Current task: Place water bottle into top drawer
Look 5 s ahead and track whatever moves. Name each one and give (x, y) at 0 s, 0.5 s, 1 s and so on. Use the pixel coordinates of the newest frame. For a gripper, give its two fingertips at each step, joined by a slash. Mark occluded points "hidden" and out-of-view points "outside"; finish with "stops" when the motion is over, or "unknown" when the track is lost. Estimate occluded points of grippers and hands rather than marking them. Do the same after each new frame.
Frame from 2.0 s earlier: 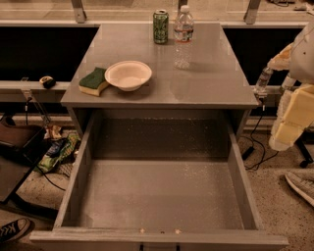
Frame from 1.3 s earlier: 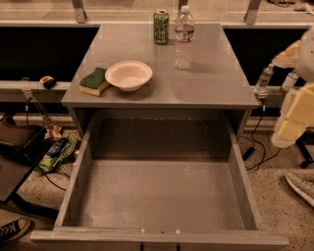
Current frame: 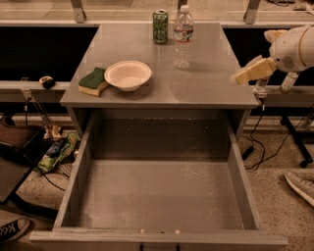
clear plastic water bottle: (184, 38) (184, 38) (184, 38) (184, 38) (184, 38) (183, 38) (183, 38) (160, 40) (146, 43) (149, 46) (153, 53)
robot gripper: (232, 80)/(265, 34) (225, 70)/(259, 30) (213, 65)/(247, 31) (198, 62)/(232, 33) (183, 57)/(216, 32) (169, 50)/(203, 29) (158, 42)/(192, 25) (166, 37)/(179, 29) (171, 33)/(173, 31) stops

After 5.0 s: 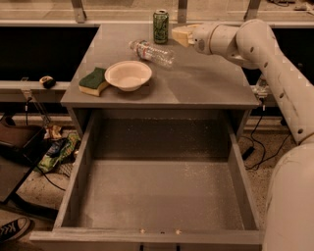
white paper bowl: (128, 76) (128, 76) (128, 76) (128, 76) (128, 76) (128, 76) (128, 76) (128, 76) (132, 73) (139, 68) (137, 69)
robot gripper: (172, 33)/(174, 30) (179, 28)/(181, 26) (186, 28)/(188, 25) (183, 28)/(185, 26) (181, 29)/(182, 26) (171, 33)/(173, 31) (149, 47)/(152, 43) (139, 58)/(141, 53) (139, 61)/(141, 56) (145, 60)/(146, 55) (145, 62)/(147, 57)

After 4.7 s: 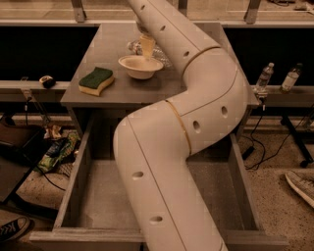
robot gripper: (147, 59)/(148, 55) (144, 63)/(146, 57) (155, 57)/(156, 52) (166, 49)/(167, 46) (161, 51)/(163, 48) (154, 55)/(156, 50) (148, 59)/(152, 53) (152, 60)/(160, 43) (156, 58)/(163, 42) (159, 55)/(162, 43) (158, 54)/(161, 44)

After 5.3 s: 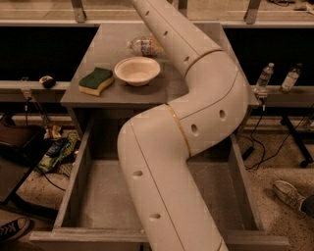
clear plastic water bottle: (154, 48) (154, 51) (154, 50) (154, 48) (154, 47) (154, 47) (156, 47) (172, 48) (194, 51) (225, 57) (224, 88)
robot gripper: (156, 54)/(160, 44) (153, 59)/(159, 42) (150, 59)/(156, 42) (151, 57)/(156, 43) (151, 55)/(155, 44) (152, 53)/(155, 44) (153, 53)/(156, 44) (171, 54)/(173, 44) (195, 57)/(197, 46) (225, 62)/(228, 49) (225, 94)/(228, 78)

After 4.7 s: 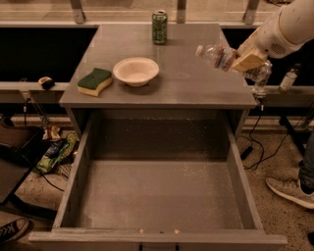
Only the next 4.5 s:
clear plastic water bottle: (235, 62) (219, 101) (207, 125) (167, 137) (135, 156) (117, 173) (116, 175) (116, 187) (121, 195) (125, 196)
robot gripper: (234, 68)/(237, 53) (220, 107)/(223, 91) (209, 131)/(213, 113) (170, 144)/(172, 125) (140, 164)/(141, 145) (124, 180)/(122, 161) (124, 181)/(122, 162) (129, 196)/(124, 146) (128, 183)/(117, 124) (124, 167)/(110, 108)

